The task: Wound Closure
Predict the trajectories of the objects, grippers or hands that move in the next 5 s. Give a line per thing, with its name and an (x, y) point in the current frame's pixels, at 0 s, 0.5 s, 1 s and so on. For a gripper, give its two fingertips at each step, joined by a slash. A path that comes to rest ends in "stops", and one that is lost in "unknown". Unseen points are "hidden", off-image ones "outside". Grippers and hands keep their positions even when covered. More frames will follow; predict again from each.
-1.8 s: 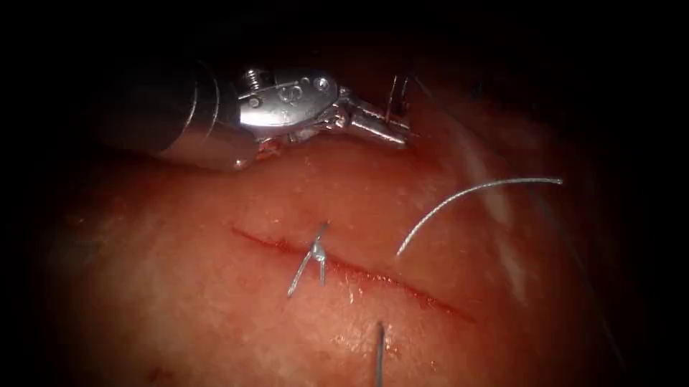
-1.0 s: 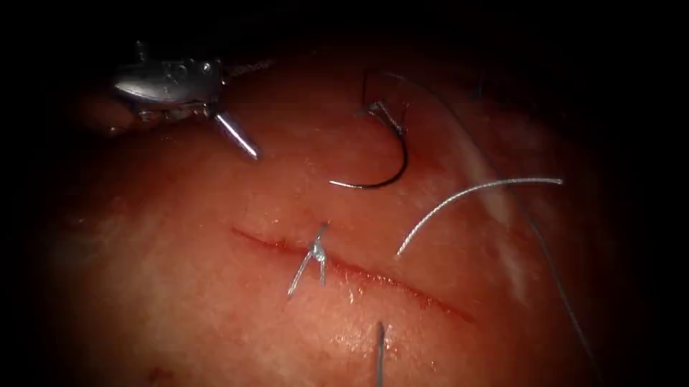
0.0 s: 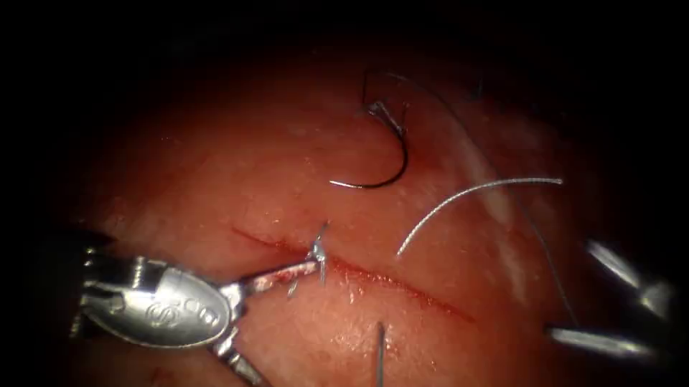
blue-grey suture thread: (444, 234) (444, 234) (443, 235) (441, 236) (435, 239) (434, 239) (433, 238) (429, 237) (426, 236) (422, 239) (404, 228)
left gripper: (318, 264)/(278, 386) (374, 317)/(362, 386) (415, 359)/(409, 384) (411, 356)/(408, 372) (405, 321)/(402, 335) (400, 326)/(397, 339) (401, 319)/(397, 347) (396, 306)/(390, 367) (390, 292)/(382, 386) (357, 345)/(356, 365) (334, 257)/(334, 275)
right gripper: (589, 245)/(549, 333) (572, 241)/(532, 327) (561, 253)/(521, 338) (538, 254)/(498, 340) (412, 227)/(394, 308) (363, 253)/(360, 306) (351, 280)/(351, 293) (356, 275)/(356, 287) (360, 271)/(360, 282) (361, 272)/(361, 282) (409, 261)/(395, 331)

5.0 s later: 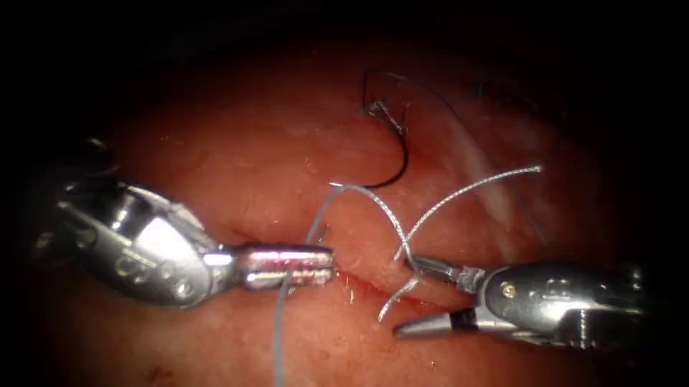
blue-grey suture thread: (404, 228) (404, 226) (404, 224) (404, 222) (406, 221) (408, 224) (411, 229) (409, 234) (407, 245) (398, 256) (394, 247)
left gripper: (334, 257)/(334, 275) (333, 253)/(333, 271) (333, 249)/(332, 267) (332, 235)/(331, 254) (335, 218)/(334, 234) (354, 233)/(353, 248) (385, 269)/(384, 284) (393, 300)/(392, 317) (403, 302)/(402, 320) (393, 213)/(391, 233) (407, 155)/(406, 171)
right gripper: (409, 261)/(395, 331) (422, 226)/(412, 272) (434, 190)/(429, 212) (409, 177)/(407, 188) (378, 200)/(377, 211) (364, 194)/(357, 220) (361, 168)/(345, 220) (347, 160)/(321, 233) (334, 197)/(310, 272) (336, 223)/(310, 298) (324, 229)/(300, 304)

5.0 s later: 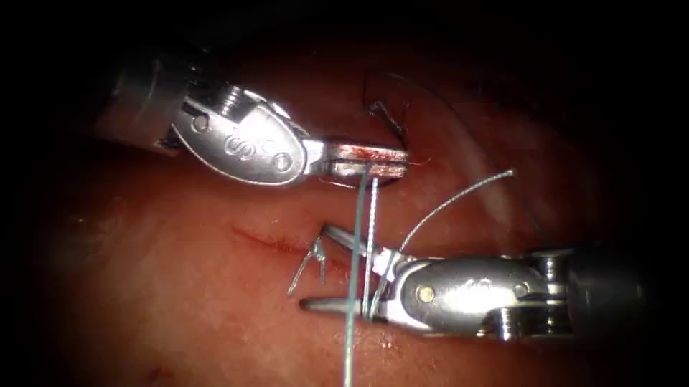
blue-grey suture thread: (394, 247) (389, 247) (388, 252) (394, 256) (402, 258) (408, 262) (409, 262) (411, 262) (409, 262) (406, 262) (402, 261)
left gripper: (407, 155)/(406, 171) (399, 154)/(397, 168) (390, 177)/(388, 190) (373, 212)/(371, 225) (365, 253)/(363, 266) (375, 279)/(373, 292) (387, 281)/(385, 294) (399, 283)/(397, 297) (401, 283)/(399, 297) (402, 283)/(401, 297) (394, 273)/(393, 287)
right gripper: (324, 229)/(300, 304) (319, 234)/(299, 311) (320, 240)/(307, 317) (356, 226)/(337, 294) (393, 216)/(366, 272) (422, 219)/(392, 266) (425, 219)/(396, 258) (428, 218)/(401, 249) (419, 217)/(391, 243) (410, 215)/(382, 237) (399, 219)/(376, 236)

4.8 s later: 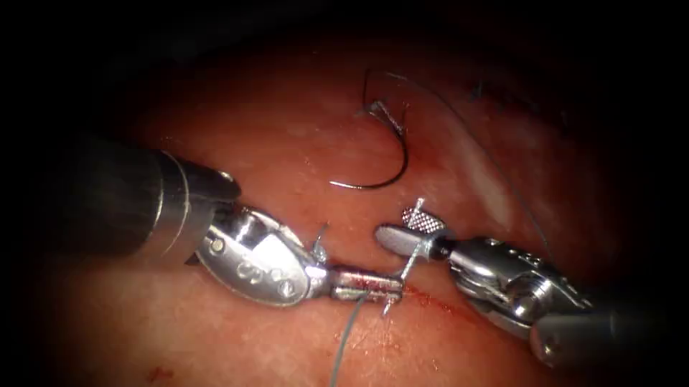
blue-grey suture thread: (405, 262) (399, 260) (391, 255) (381, 238) (388, 218) (394, 206) (404, 201) (410, 201) (408, 204) (395, 213) (392, 213)
left gripper: (403, 283)/(402, 297) (382, 258)/(380, 273) (365, 221)/(363, 236) (376, 141)/(374, 155) (415, 85)/(414, 97) (427, 42)/(426, 52) (439, 20)/(438, 30) (445, 10)/(444, 20) (442, 12)/(440, 22) (432, 36)/(430, 48) (432, 25)/(432, 40)
right gripper: (405, 214)/(377, 233) (390, 227)/(374, 240) (378, 241)/(371, 249) (375, 256)/(369, 264) (384, 271)/(376, 279) (374, 300)/(365, 309) (371, 329)/(361, 336) (364, 342)/(354, 350) (362, 354)/(350, 367) (380, 351)/(359, 384) (395, 372)/(374, 386)

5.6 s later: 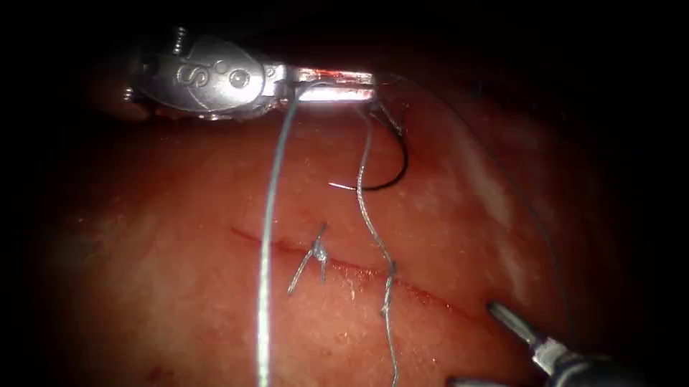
blue-grey suture thread: (366, 217) (368, 235) (371, 252) (376, 258) (383, 260) (388, 263) (392, 266) (393, 275) (395, 286) (391, 291) (390, 292)
left gripper: (376, 78)/(375, 96) (373, 154)/(372, 172) (370, 230)/(369, 248) (370, 248)/(369, 265) (371, 252)/(370, 268) (374, 253)/(373, 268) (382, 246)/(381, 262) (382, 246)/(380, 261) (379, 249)/(378, 264) stops
right gripper: (491, 306)/(449, 382) (410, 257)/(385, 304) (328, 207)/(321, 226) (329, 204)/(326, 219) (349, 214)/(348, 229) (369, 226)/(369, 241) (379, 255)/(383, 269) (375, 306)/(392, 329) (370, 323)/(426, 384) (356, 339)/(414, 386) (358, 342)/(413, 386)

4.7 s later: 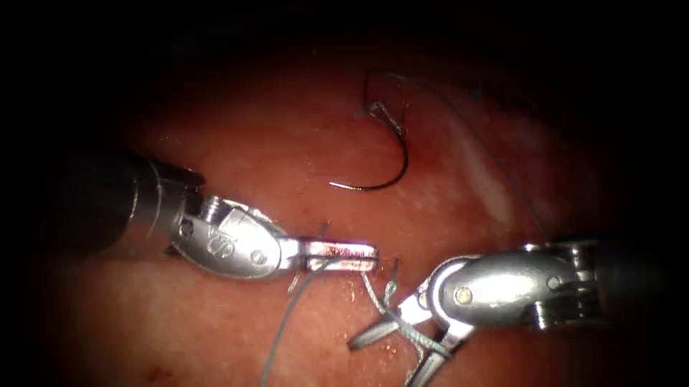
blue-grey suture thread: (390, 292) (390, 292) (390, 295) (381, 291) (371, 288) (377, 283) (383, 279) (387, 276) (385, 278) (387, 277) (392, 273)
left gripper: (377, 250)/(376, 266) (377, 250)/(376, 266) (370, 250)/(369, 266) (350, 270)/(349, 285) (331, 289)/(329, 304) outside outside outside outside outside outside
right gripper: (351, 345)/(409, 386) (363, 340)/(416, 386) (367, 348)/(424, 386) (368, 321)/(400, 347) (368, 293)/(377, 306) (374, 269)/(381, 281) (380, 244)/(386, 255) (385, 223)/(390, 234) (385, 220)/(391, 231) (396, 209)/(403, 242) (412, 189)/(424, 257)

